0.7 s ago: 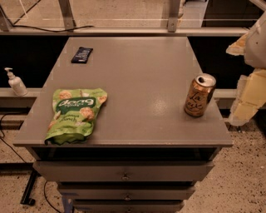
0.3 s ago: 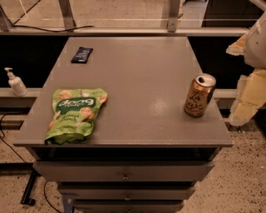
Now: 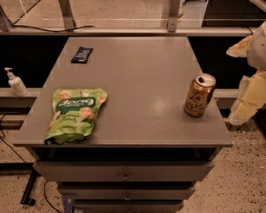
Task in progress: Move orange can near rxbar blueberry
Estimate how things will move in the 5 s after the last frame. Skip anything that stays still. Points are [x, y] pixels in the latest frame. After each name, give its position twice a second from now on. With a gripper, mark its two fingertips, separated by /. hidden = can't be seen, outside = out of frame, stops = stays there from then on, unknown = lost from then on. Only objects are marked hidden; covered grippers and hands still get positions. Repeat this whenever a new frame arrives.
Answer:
orange soda can: [199, 95] [199, 95] [199, 95] [199, 95] [199, 95] [197, 92] [192, 82] [185, 70] [176, 57] [161, 44] [137, 33]
gripper with yellow fingers: [227, 53]/[233, 122] [227, 53]/[231, 114] [220, 58]/[224, 112] [210, 65]/[214, 114] [199, 74]/[204, 111] [197, 78]/[196, 100] [192, 70]/[188, 88] [186, 58]/[181, 75] [176, 45]/[171, 61] [160, 33]/[155, 47] [134, 24]/[130, 35]

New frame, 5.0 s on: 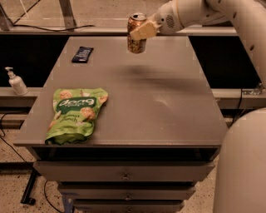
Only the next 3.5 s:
orange soda can: [137, 33] [122, 37] [108, 41] [100, 42] [92, 45] [90, 47] [90, 48] [90, 49]
gripper with yellow fingers: [134, 24]/[130, 35] [119, 28]/[115, 39] [104, 32]/[100, 42] [96, 34]/[92, 45] [88, 37]/[84, 47] [87, 38]/[82, 49] [86, 39]/[82, 50] [85, 39]/[82, 52]

